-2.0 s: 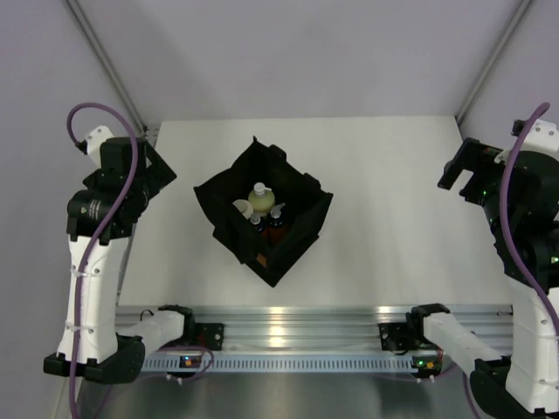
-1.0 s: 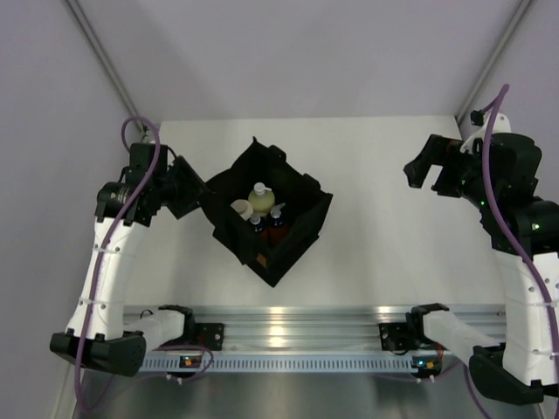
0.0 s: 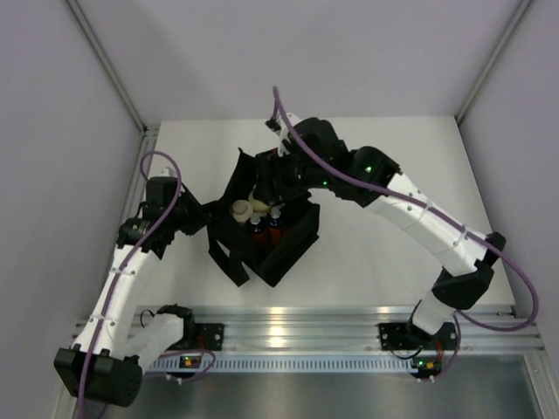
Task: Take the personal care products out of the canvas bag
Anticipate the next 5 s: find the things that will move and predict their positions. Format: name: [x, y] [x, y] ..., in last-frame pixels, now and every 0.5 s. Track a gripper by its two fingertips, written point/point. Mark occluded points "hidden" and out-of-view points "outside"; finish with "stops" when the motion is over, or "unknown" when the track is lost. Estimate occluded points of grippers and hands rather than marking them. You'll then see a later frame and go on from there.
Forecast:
orange pump bottle: [259, 232] [259, 232] [259, 232] [259, 232] [259, 232] [259, 232] [259, 232] [259, 231] [259, 223] [258, 212] [258, 196]
right gripper: [257, 197]/[271, 204] [249, 212]/[262, 217] [247, 217]/[261, 224] [245, 222]/[260, 230] [246, 223]/[260, 230] [249, 223]/[259, 228] [250, 222]/[260, 226] [251, 219]/[260, 222] [252, 209]/[261, 212] [252, 196]/[262, 199] [252, 178]/[263, 181]

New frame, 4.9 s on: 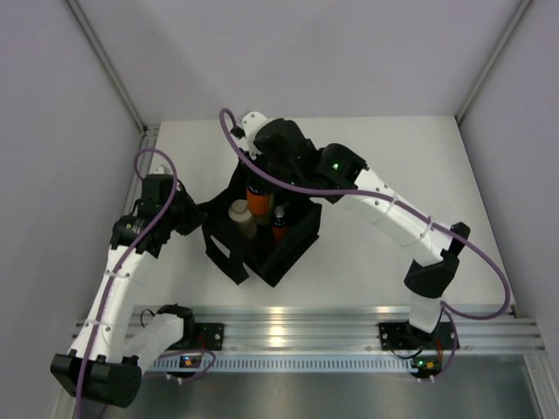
orange pump bottle: [258, 196] [264, 191] [274, 174] [305, 149] [347, 137] [369, 147] [376, 183] [371, 201] stops
right gripper: [252, 179]/[262, 182] [257, 171]/[268, 174] [269, 152]/[280, 156] [304, 125]/[315, 130] [349, 110]/[359, 116] [369, 120]/[380, 123] [374, 161]/[385, 164] [372, 183]/[383, 185] [364, 187]/[384, 190] [329, 175]/[346, 178] [255, 206]/[272, 210]

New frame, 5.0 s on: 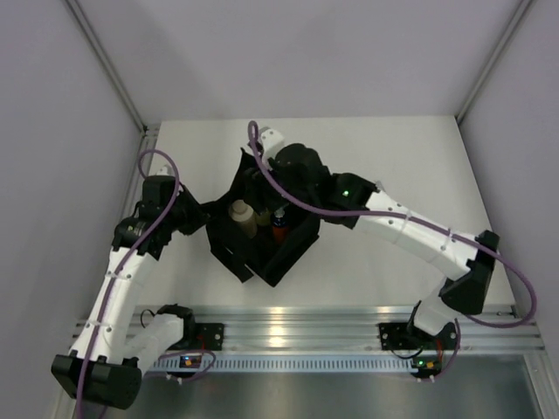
right gripper: [254, 205]/[271, 209] [270, 211]/[288, 214] [270, 214]/[288, 218] [270, 216]/[288, 218] [270, 216]/[288, 218] [270, 216]/[287, 218] [269, 216]/[287, 219] [269, 217]/[286, 219] stops

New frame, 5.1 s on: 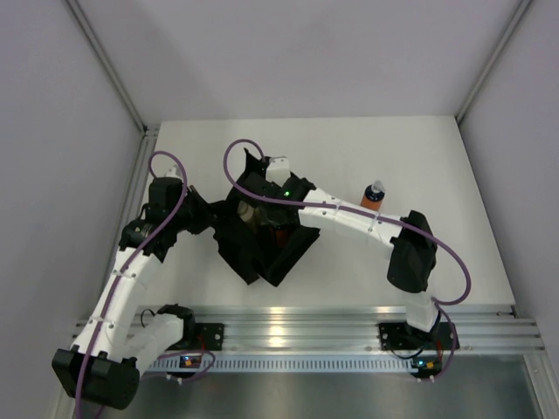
orange pump bottle: [280, 230] [280, 230] [276, 221] [269, 217] [269, 211] [269, 204] [275, 191] [306, 171] [360, 157] [406, 172] [412, 195]
right gripper: [272, 221]/[284, 221] [273, 219]/[283, 219] [269, 210]/[280, 211] [263, 204]/[273, 205] [263, 195]/[273, 196] [262, 184]/[273, 185] [269, 169]/[280, 170] [300, 148]/[312, 150] [358, 131]/[370, 133] [405, 147]/[417, 150] [413, 173]/[423, 176]

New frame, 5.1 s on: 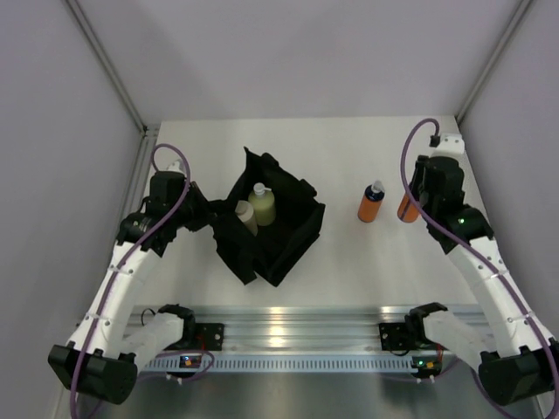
orange pump bottle: [413, 201] [402, 221] [398, 223] [398, 223] [398, 223] [398, 223] [398, 223] hidden hidden hidden hidden
right gripper: [415, 180]/[425, 183] [404, 203]/[415, 207] [398, 209]/[417, 214] [359, 206]/[378, 210] [251, 209]/[269, 215] [253, 204]/[271, 208] [254, 200]/[272, 202] [254, 197]/[271, 199] [256, 195]/[270, 197] [258, 192]/[269, 193] [261, 193]/[272, 195]

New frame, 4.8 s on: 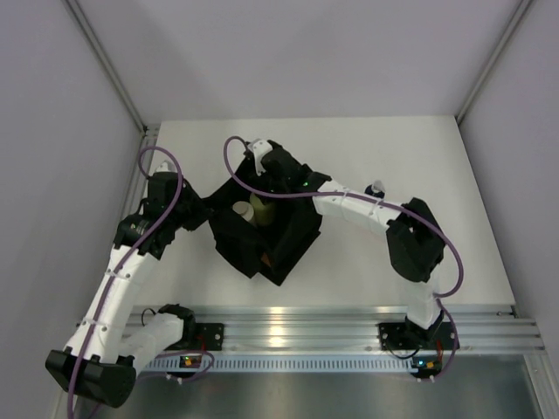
pale green pump bottle: [263, 204] [269, 209] [269, 205] [266, 198] [263, 182] [269, 166] [319, 147] [368, 153] [376, 203] [372, 234] [368, 240]
right gripper: [259, 191]/[270, 193] [264, 195]/[275, 197] [265, 191]/[275, 192] [263, 183]/[273, 186] [262, 168]/[272, 173] [268, 152]/[278, 158] [317, 129]/[326, 135] [367, 132]/[378, 136] [375, 182]/[385, 186] [374, 216]/[385, 219] [371, 224]/[382, 228]

